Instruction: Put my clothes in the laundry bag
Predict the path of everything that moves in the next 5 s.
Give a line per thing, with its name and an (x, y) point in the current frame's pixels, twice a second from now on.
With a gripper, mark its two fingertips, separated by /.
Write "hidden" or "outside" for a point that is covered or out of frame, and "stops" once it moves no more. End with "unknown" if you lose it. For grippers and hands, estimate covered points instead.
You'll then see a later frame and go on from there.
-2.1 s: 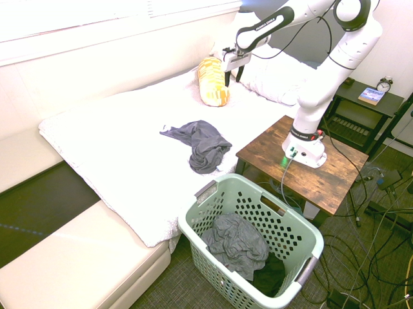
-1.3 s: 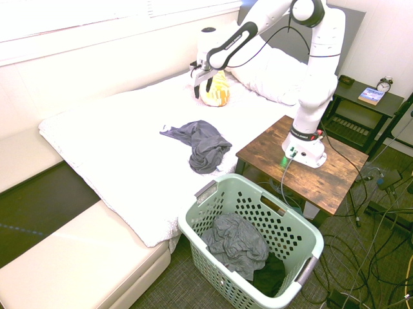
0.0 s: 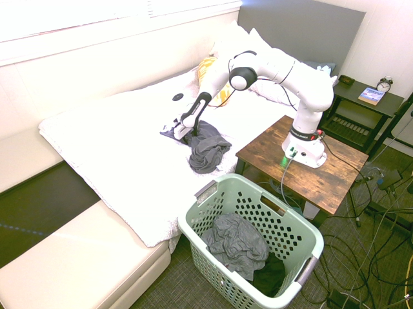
dark gray shirt: (202, 144) (202, 144) (202, 144) (202, 144) (195, 143) (188, 154) (195, 180) (203, 196) (204, 201) stops
robot gripper: (187, 144)/(196, 136) (188, 143)/(195, 136) (188, 141)/(193, 137) (189, 140)/(191, 137) (180, 132)/(183, 129) (181, 140)/(183, 138) (203, 171)/(204, 169) (218, 205)/(218, 202) (219, 218)/(219, 212) (215, 220)/(215, 209) (207, 217)/(209, 202)

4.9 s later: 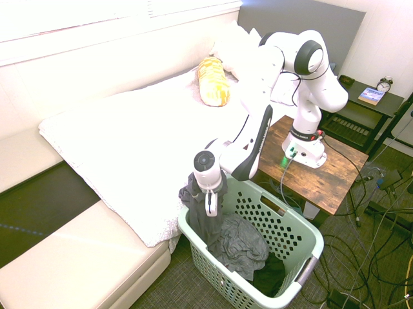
dark gray shirt: (205, 202) (205, 202) (205, 202) (205, 202) (205, 203) (205, 203) (205, 203) (210, 205) (222, 217) (225, 224) (224, 238)
robot gripper: (212, 221)/(212, 207) (196, 204)/(200, 190) (202, 182)/(206, 169) (207, 181)/(211, 169) (209, 182)/(212, 171) (210, 182)/(211, 174) (209, 181)/(210, 178) (214, 188)/(215, 185) (225, 209)/(226, 206) (224, 215)/(224, 203) (205, 180)/(208, 169)

